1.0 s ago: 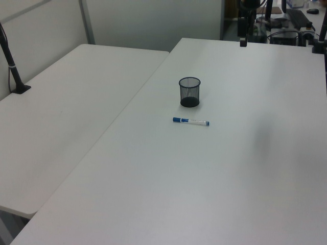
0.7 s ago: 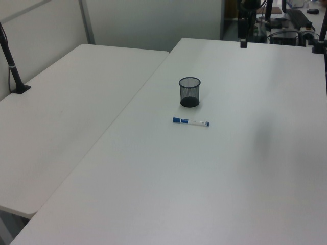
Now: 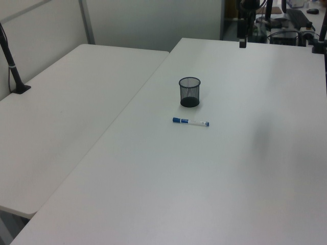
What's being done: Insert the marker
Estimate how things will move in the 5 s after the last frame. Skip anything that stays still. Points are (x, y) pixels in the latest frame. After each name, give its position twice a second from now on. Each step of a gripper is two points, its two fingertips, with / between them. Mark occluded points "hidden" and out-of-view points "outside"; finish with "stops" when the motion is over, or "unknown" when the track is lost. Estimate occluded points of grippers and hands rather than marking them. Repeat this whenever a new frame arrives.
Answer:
blue and white marker: (191, 122) (191, 122) (191, 122) (191, 122) (191, 121) (188, 110) (185, 90) (187, 69) (186, 61) (182, 70) (185, 80)
gripper: (249, 36)/(243, 47) (228, 52)/(222, 63) (203, 78)/(197, 88) (191, 101)/(184, 113) (186, 116)/(181, 123) (182, 117)/(181, 119) (176, 84)/(174, 86) (182, 65)/(179, 66) (180, 55)/(178, 56) (176, 64)/(174, 65) (180, 65)/(172, 70)

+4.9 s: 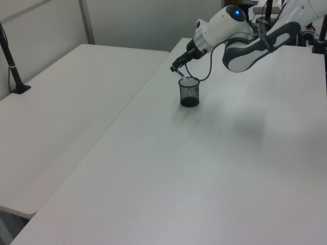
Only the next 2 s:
blue and white marker: (184, 78) (188, 87) stops
gripper: (179, 66)/(173, 70) (182, 61)/(170, 68) (185, 66)/(172, 77) (209, 58)/(200, 68) (237, 43)/(232, 54)

